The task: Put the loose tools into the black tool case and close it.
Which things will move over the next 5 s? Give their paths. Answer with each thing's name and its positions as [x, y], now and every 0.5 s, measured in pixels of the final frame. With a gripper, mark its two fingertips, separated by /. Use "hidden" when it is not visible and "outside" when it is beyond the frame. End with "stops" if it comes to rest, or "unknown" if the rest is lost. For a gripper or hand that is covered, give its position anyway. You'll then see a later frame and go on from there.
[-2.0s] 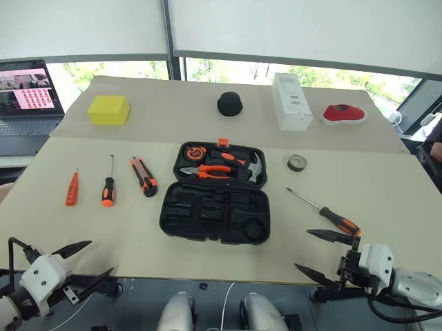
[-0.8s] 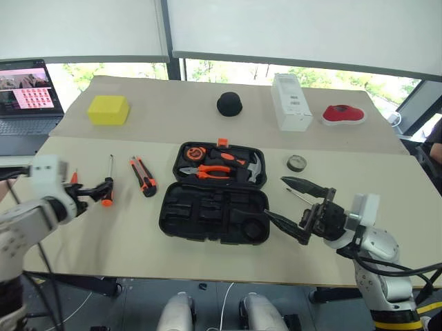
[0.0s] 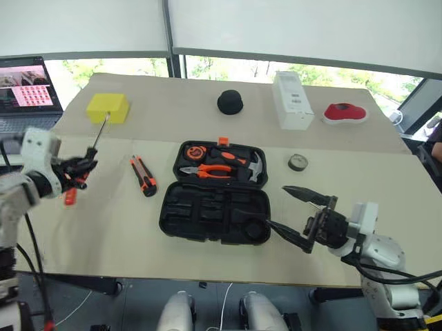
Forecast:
black and orange screwdriver: [90, 154] [197, 181] [203, 192] [204, 191] [205, 191] [205, 192] [202, 193] stops
black and orange screwdriver: [334, 216] [336, 218] [337, 217] [338, 218] [338, 218] [338, 218] [334, 216] [332, 215] [332, 209] [290, 198] [232, 199]
left gripper: [94, 158]/[97, 162] [202, 180]/[203, 187] [210, 188]/[210, 194] [212, 187]/[211, 193] [213, 187]/[213, 192] [222, 181]/[220, 192] [160, 192]/[168, 227] [165, 205]/[170, 245] [179, 205]/[181, 246] [166, 205]/[172, 244] [156, 210]/[167, 245]
right gripper: [282, 188]/[266, 220] [305, 178]/[289, 210] [304, 175]/[286, 206] [302, 177]/[284, 207] [300, 178]/[282, 208] [306, 185]/[287, 213] [360, 216]/[336, 239] [358, 218]/[339, 236] [340, 209]/[330, 221] [300, 196]/[297, 208] [245, 194]/[244, 206]

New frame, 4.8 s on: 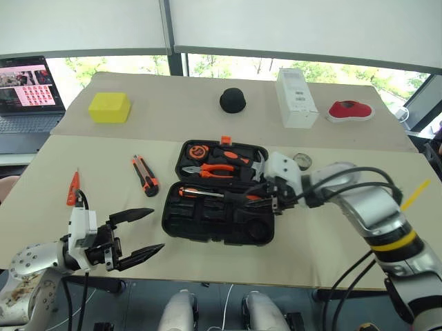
black and orange screwdriver: [231, 197] [235, 202] [234, 203] [234, 203] [235, 203] [235, 204] [234, 204] [233, 204] [236, 204] stops
orange voltage tester pen: [73, 189] [70, 190] [68, 191] [70, 190] [71, 190] [72, 190] [72, 190] [70, 190] [91, 175] [125, 174] [158, 188]
left gripper: [154, 210]/[165, 245] [158, 209]/[170, 244] [153, 204]/[167, 238] [149, 205]/[165, 237] [136, 209]/[153, 239] [62, 239]/[90, 250] [28, 214]/[61, 210] [61, 183]/[77, 182] [97, 167]/[104, 170] [128, 166]/[134, 171] [159, 183]/[163, 189]
right gripper: [245, 192]/[244, 205] [245, 195]/[244, 208] [241, 186]/[240, 199] [230, 192]/[229, 200] [226, 193]/[224, 200] [262, 188]/[255, 209] [273, 174]/[261, 206] [262, 164]/[250, 199] [266, 167]/[254, 201] [273, 173]/[260, 207] [278, 180]/[265, 214]

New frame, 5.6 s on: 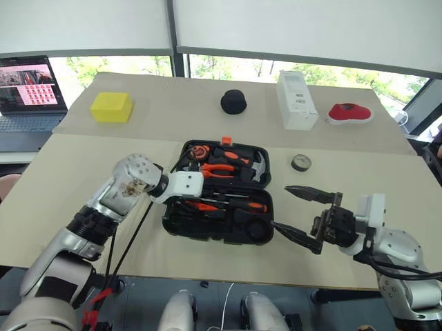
orange and black utility knife: hidden [150, 173] [150, 173] [149, 175] [145, 177] [150, 176] [146, 177] [151, 177] [139, 172] [172, 197] [209, 224]
left gripper: [197, 202]/[198, 211] [215, 192]/[211, 212] [206, 195]/[205, 199] [207, 200]/[206, 204] [160, 182]/[174, 201] [77, 215]/[107, 222] [130, 185]/[142, 186] [158, 173]/[165, 176] [141, 174]/[150, 176] [167, 198]/[172, 205] [198, 221]/[198, 234]
right gripper: [284, 188]/[271, 221] [282, 187]/[268, 220] [280, 188]/[267, 222] [280, 186]/[267, 219] [291, 191]/[278, 222] [306, 194]/[290, 223] [295, 181]/[279, 211] [289, 172]/[273, 204] [289, 177]/[275, 209] [298, 192]/[287, 226] [307, 207]/[298, 243]

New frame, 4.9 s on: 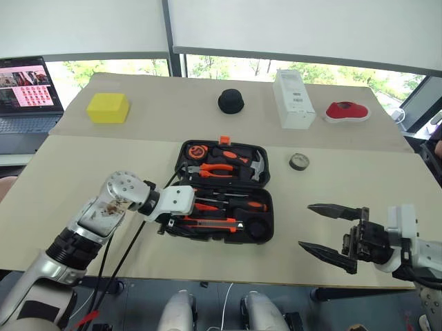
roll of black tape: [299, 162] [300, 162] [301, 162] [302, 163] [304, 164] [303, 165] [300, 164] [297, 162] [301, 160] [300, 161] [284, 171]
left gripper: [198, 221]/[198, 234] [197, 220]/[198, 233] [207, 218]/[207, 237] [211, 215]/[211, 227] [213, 215]/[211, 220] [217, 221]/[215, 226] [181, 201]/[188, 213] [149, 173]/[164, 195] [167, 176]/[181, 201] [175, 183]/[187, 209] [175, 194]/[184, 224]
right gripper: [307, 206]/[298, 242] [304, 206]/[295, 241] [300, 205]/[290, 239] [296, 205]/[286, 238] [294, 205]/[284, 238] [295, 205]/[283, 237] [329, 206]/[309, 228] [352, 180]/[326, 196] [314, 153]/[300, 175] [294, 157]/[290, 170] [280, 170]/[279, 177]

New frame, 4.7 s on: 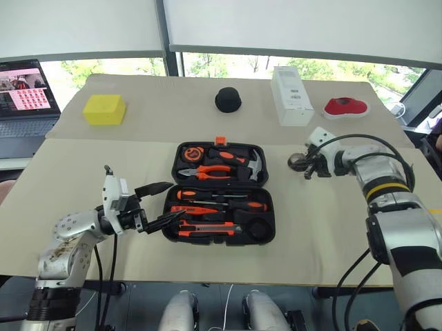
black and orange screwdriver: [201, 195] [201, 195] [203, 194] [204, 194] [202, 194] [200, 198] [199, 209] [197, 209] stops
black and orange screwdriver: [237, 205] [237, 205] [238, 204] [239, 204] [238, 204] [237, 208] [237, 219] stops
orange voltage tester pen: [193, 210] [193, 210] [194, 209] [195, 208] [193, 208] [193, 214] [191, 226] [189, 226] [191, 226] [191, 225] [189, 222]
orange and black utility knife: [206, 229] [206, 228] [207, 227] [208, 227] [207, 227] [206, 232] [205, 246] [203, 246] [204, 245] [204, 244] [203, 241]
roll of black tape: [298, 162] [279, 183] [265, 213] [260, 228] [258, 228] [259, 232] [260, 244] [259, 244] [260, 244] [260, 244] [259, 241]
black tool case: [219, 195] [219, 195] [220, 194] [221, 194] [220, 194] [218, 198] [218, 210] [216, 210] [218, 209] [218, 208] [216, 199]
left gripper: [174, 184]/[186, 211] [176, 200]/[183, 232] [178, 215]/[180, 253] [173, 212]/[178, 246] [150, 172]/[153, 174] [173, 185]/[175, 189] [160, 202]/[162, 205] [166, 173]/[182, 177] [177, 179]/[179, 183] [177, 180]/[178, 184] [170, 174]/[172, 178]
right gripper: [292, 159]/[290, 166] [275, 181]/[274, 190] [262, 210]/[262, 223] [253, 219]/[256, 241] [274, 187]/[274, 190] [266, 197]/[266, 200] [273, 209]/[272, 212] [264, 186]/[263, 190] [258, 180]/[258, 183] [259, 180]/[259, 184] [262, 177]/[262, 181]

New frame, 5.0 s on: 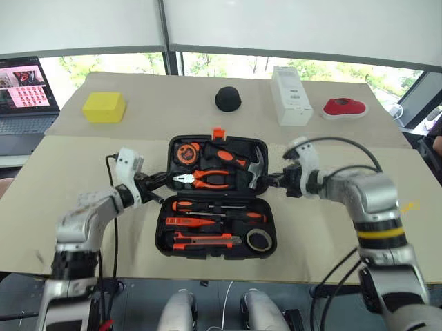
black tool case: [216, 199] [215, 209] [215, 228] [217, 227] [217, 218] [216, 210] [214, 207] [211, 208] [210, 207] [209, 207] [204, 206]
left gripper: [170, 174]/[172, 178] [154, 185]/[160, 193] [145, 194]/[153, 205] [158, 185]/[159, 187] [165, 184]/[166, 186] [172, 183]/[173, 185] [186, 177]/[187, 180] [219, 186]/[220, 190] [219, 186]/[219, 189] [218, 185]/[218, 188] [214, 185]/[215, 188]
right gripper: [262, 177]/[262, 181] [273, 185]/[270, 195] [283, 221]/[278, 236] [286, 265]/[286, 268] [281, 236]/[281, 239] [276, 207]/[276, 210] [271, 208]/[270, 211] [251, 224]/[250, 227] [244, 222]/[243, 224] [241, 221]/[241, 223] [236, 219]/[236, 221]

